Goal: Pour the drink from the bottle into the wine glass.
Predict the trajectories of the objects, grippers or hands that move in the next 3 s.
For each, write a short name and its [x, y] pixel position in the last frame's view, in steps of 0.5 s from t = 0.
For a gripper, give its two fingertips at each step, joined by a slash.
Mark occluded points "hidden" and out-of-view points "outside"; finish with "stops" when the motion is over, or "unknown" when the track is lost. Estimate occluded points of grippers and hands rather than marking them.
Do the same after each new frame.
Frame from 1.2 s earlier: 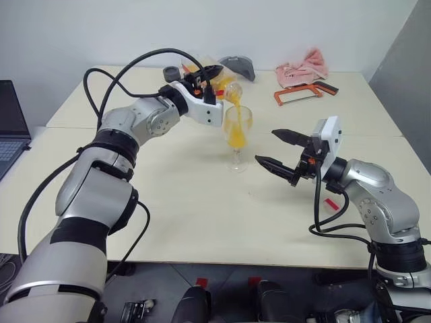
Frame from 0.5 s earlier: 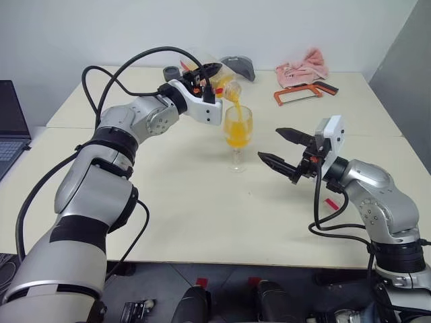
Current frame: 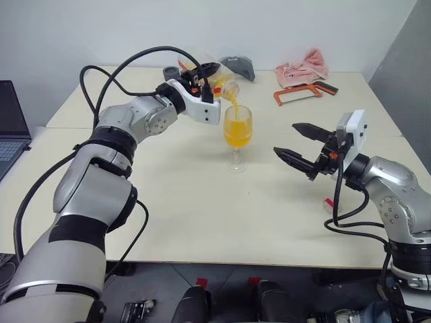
clear plastic bottle of orange drink: [207, 72] [208, 73] [209, 83] [160, 110] [121, 134] [119, 135] [117, 137]
left gripper: [220, 65]/[209, 81] [221, 65]/[210, 82] [215, 69]/[202, 83] [171, 107]/[150, 108] [128, 127]/[106, 128] [130, 135]/[103, 135] [132, 144]/[100, 141]
right gripper: [292, 125]/[273, 148] [286, 128]/[268, 151] [273, 129]/[254, 153] [230, 137]/[214, 168] [193, 147]/[177, 176] [197, 151]/[181, 180] [200, 155]/[186, 184]

